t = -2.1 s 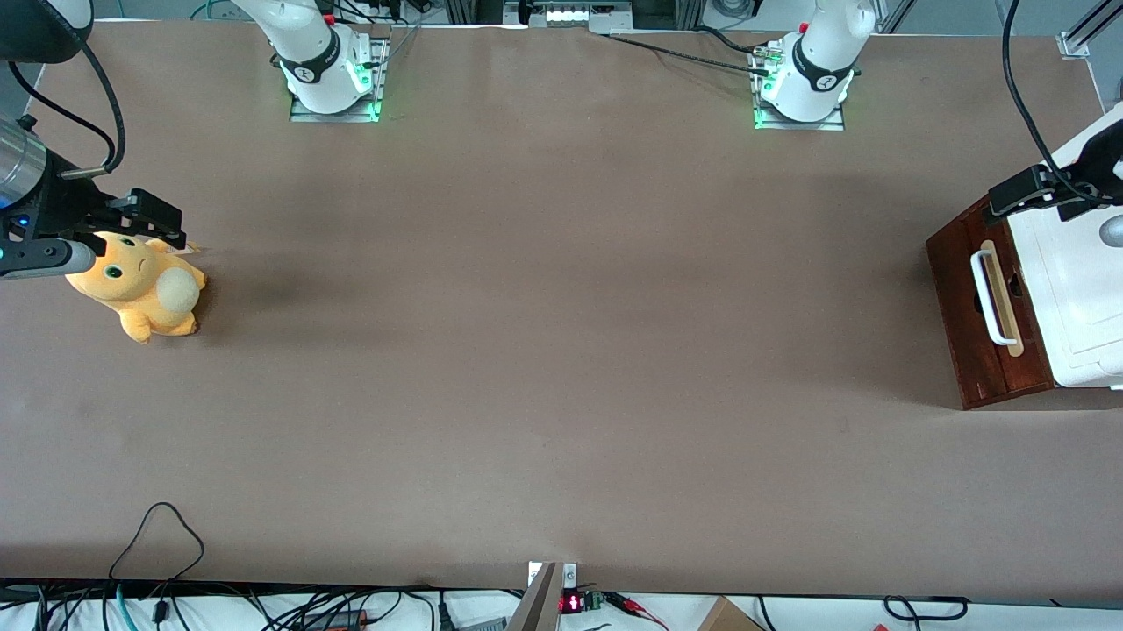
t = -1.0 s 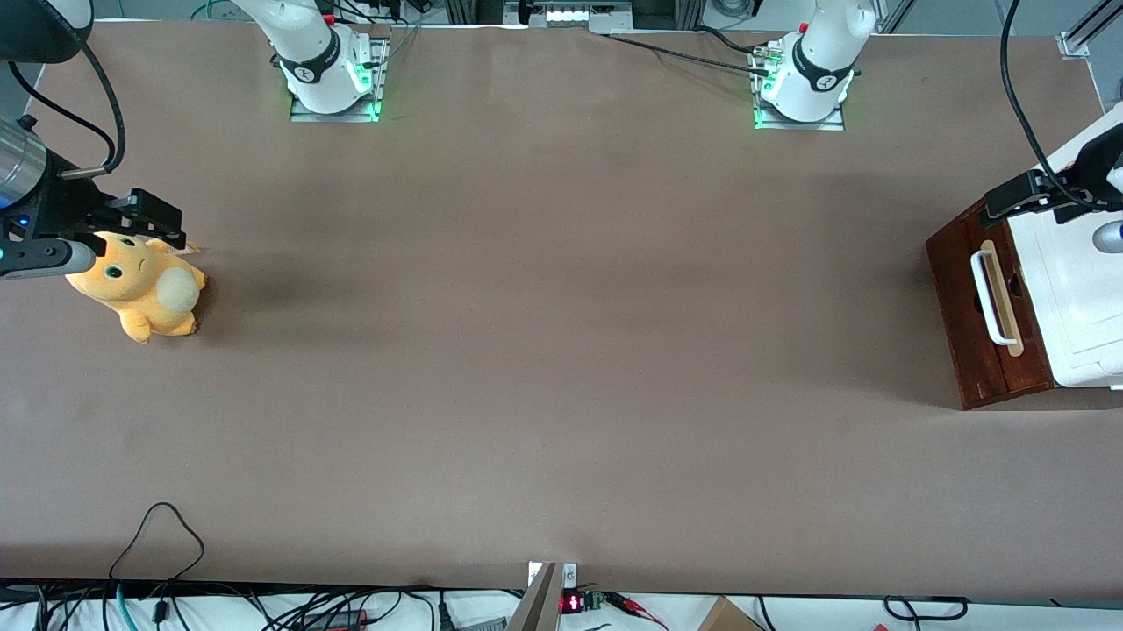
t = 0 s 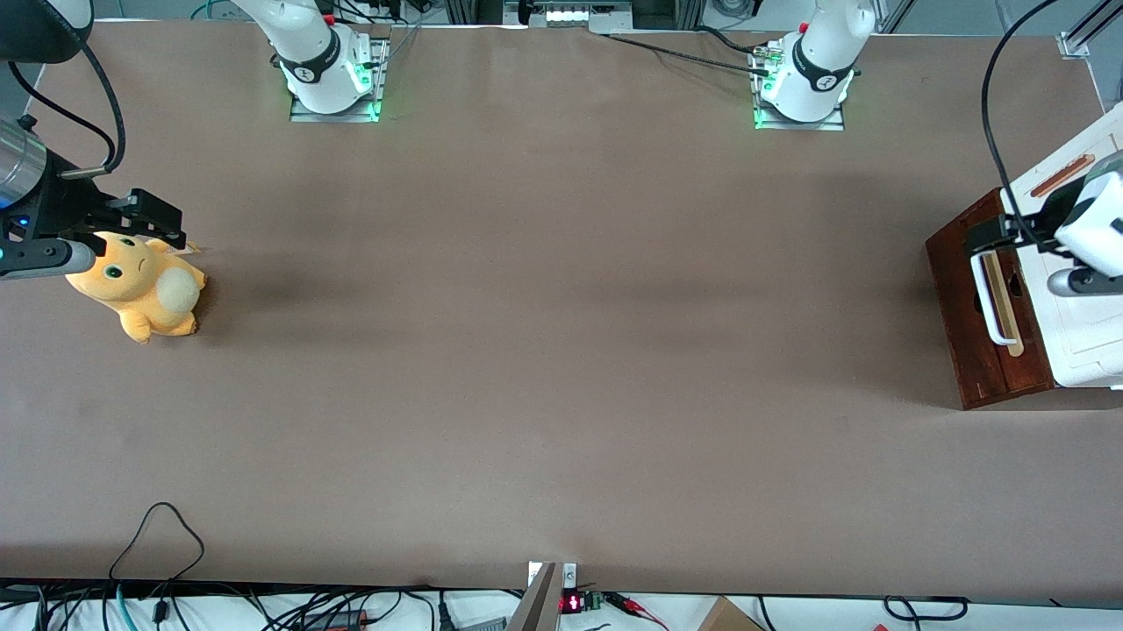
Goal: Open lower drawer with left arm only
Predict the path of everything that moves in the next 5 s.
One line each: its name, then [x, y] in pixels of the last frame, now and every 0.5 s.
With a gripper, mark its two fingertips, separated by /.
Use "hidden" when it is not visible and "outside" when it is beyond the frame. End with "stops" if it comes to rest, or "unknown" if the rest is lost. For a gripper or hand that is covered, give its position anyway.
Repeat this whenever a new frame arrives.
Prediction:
gripper: [967, 252]/[1036, 248] [969, 281]/[1040, 276] [946, 291]/[1014, 279] [931, 292]/[985, 277] [942, 300]/[987, 286] [961, 301]/[998, 284] [977, 304]/[1005, 290] [980, 303]/[1003, 290] [987, 300]/[1003, 291] [992, 297]/[1005, 290] [997, 294]/[1006, 289]

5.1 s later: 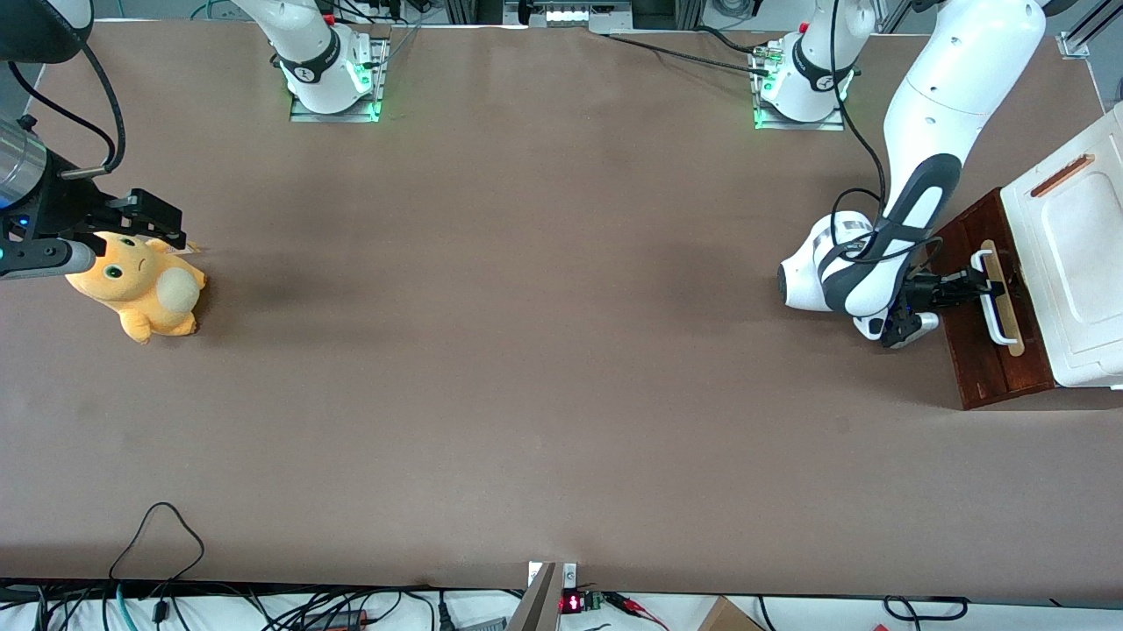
wooden drawer with white handle: [1056, 294] [1044, 295] [1030, 297] [1003, 300] stops
gripper: [998, 293]/[1006, 289] [998, 293]/[1005, 289] [970, 297]/[976, 294] [941, 301]/[947, 297] [932, 303]/[941, 298] [914, 311]/[941, 293] [895, 316]/[934, 297] [867, 304]/[923, 288] [861, 269]/[929, 256] [920, 246]/[988, 242] [916, 243]/[985, 243]

